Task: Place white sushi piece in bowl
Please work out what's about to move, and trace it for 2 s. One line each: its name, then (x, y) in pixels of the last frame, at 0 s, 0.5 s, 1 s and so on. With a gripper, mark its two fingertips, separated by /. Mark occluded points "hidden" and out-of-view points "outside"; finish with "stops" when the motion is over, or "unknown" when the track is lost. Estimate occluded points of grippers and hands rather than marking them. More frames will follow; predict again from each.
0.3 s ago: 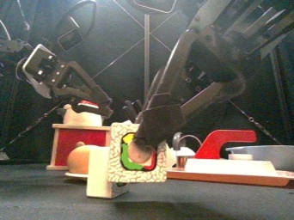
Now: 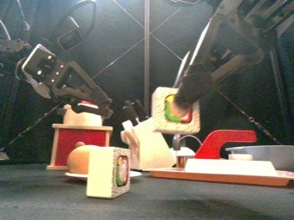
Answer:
white square sushi piece: (175, 111) (225, 99) (248, 123) (254, 134) (258, 140)
right gripper: (178, 105)/(173, 107) (226, 94)/(224, 96) (247, 119)/(245, 120) (259, 127)/(249, 126) (266, 132)/(252, 130)

